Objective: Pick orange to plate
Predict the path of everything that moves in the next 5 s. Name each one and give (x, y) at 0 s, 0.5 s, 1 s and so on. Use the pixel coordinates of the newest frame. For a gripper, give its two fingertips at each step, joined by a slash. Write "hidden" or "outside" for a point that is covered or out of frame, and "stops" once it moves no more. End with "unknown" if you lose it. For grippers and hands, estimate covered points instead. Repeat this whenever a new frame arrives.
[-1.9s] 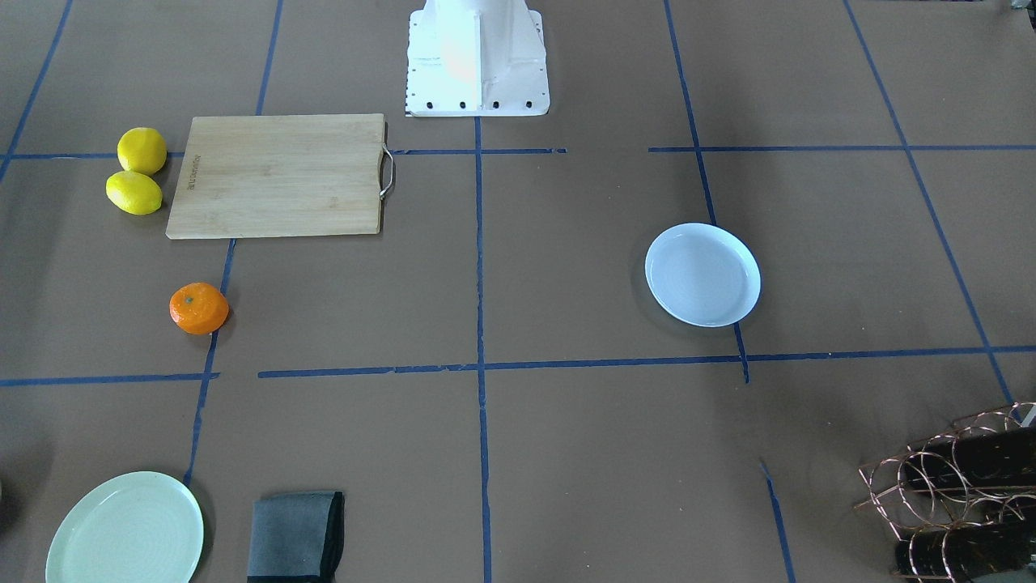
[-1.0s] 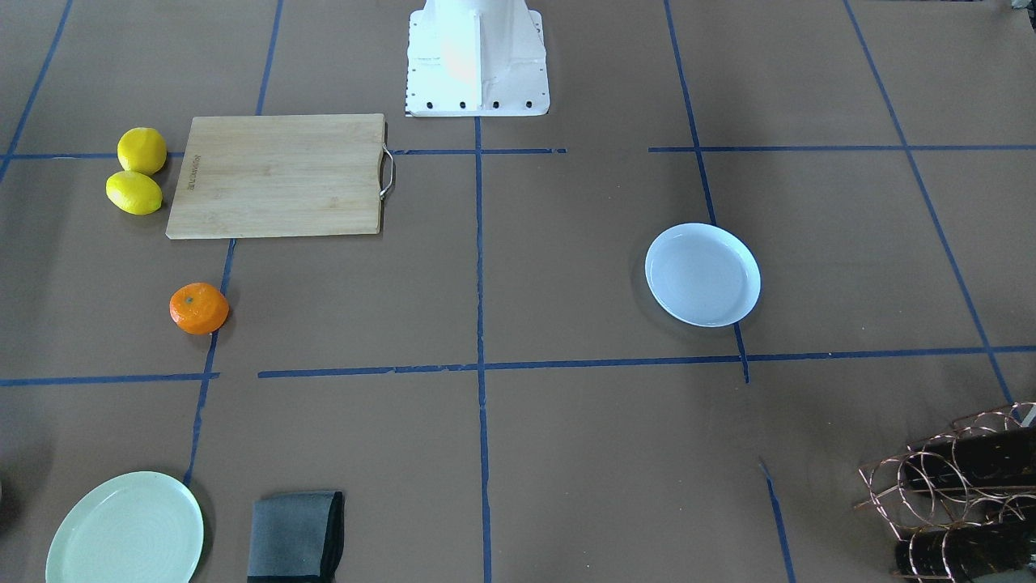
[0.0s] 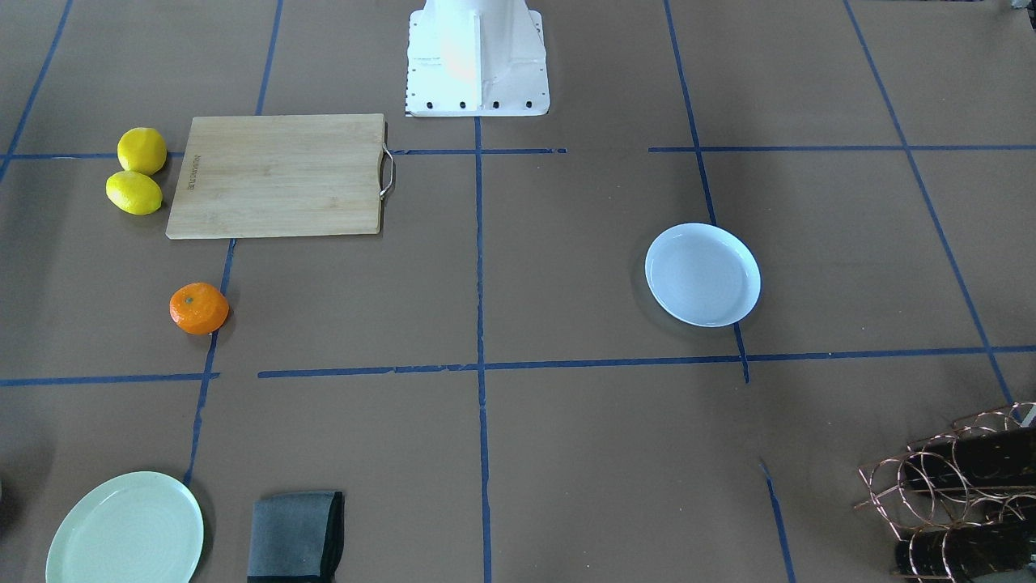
light blue plate: (703, 275) (703, 275) (703, 275) (703, 275) (703, 275) (700, 278) (692, 286) (617, 296) (518, 306) (480, 305) (472, 305)
robot's left gripper: outside outside/(1001, 178) (953, 228)/(900, 212) (843, 258)/(801, 254) (782, 288)/(749, 288) (765, 289)/(738, 289) (743, 289)/(738, 288) (711, 287)/(710, 287) (582, 300)/(581, 300) (527, 297)/(526, 297) (538, 292)/(513, 294)

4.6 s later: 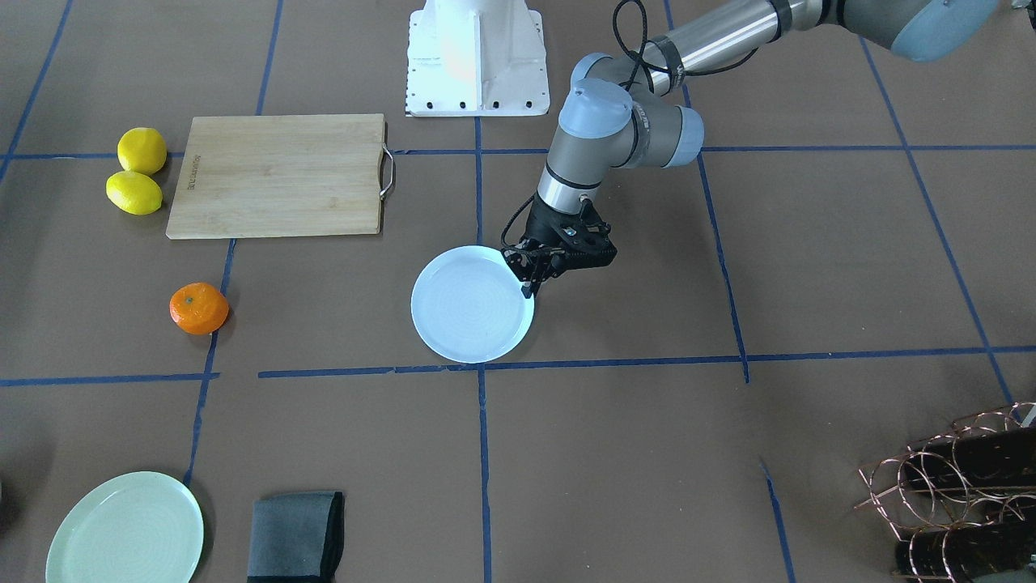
robot's left gripper: (526, 296)/(525, 296) (550, 286)/(510, 288) (656, 256)/(595, 250) (886, 254)/(809, 243) outside/(1010, 218) outside outside stops
robot's right gripper: outside outside outside outside outside outside (176, 295)/(103, 318) (216, 303)/(149, 320) (222, 306)/(156, 322) (225, 308)/(161, 323) (229, 307)/(166, 323)

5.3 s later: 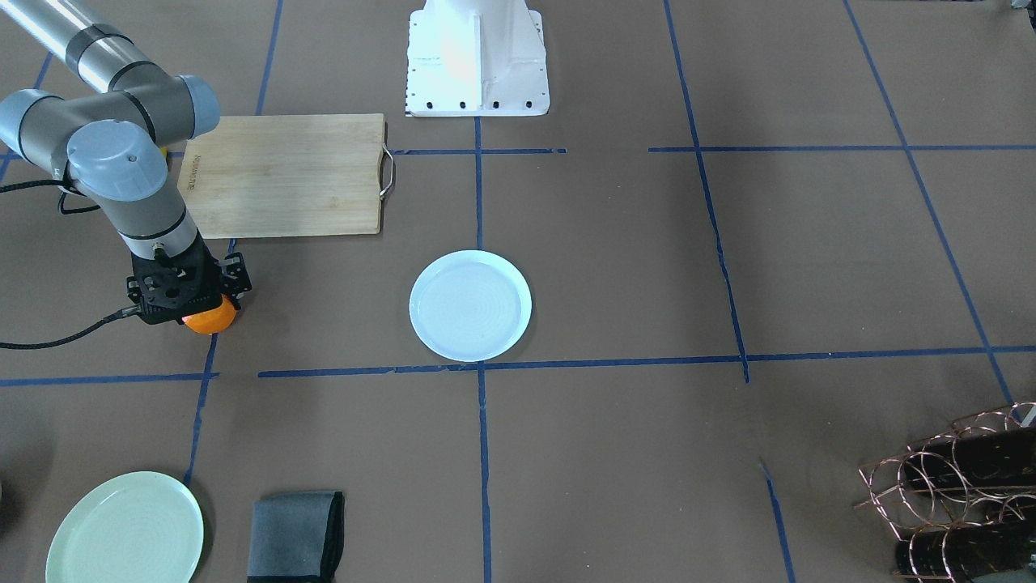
orange: (207, 308) (321, 301) (409, 300) (482, 304) hidden hidden hidden (476, 304) stops
robot's right gripper: (234, 310)/(184, 322) (334, 305)/(284, 317) (464, 305)/(415, 312) (506, 310)/(459, 313) (497, 308)/(452, 310) (502, 310)/(445, 313) (408, 342)/(338, 359) (135, 338)/(44, 371) outside outside outside

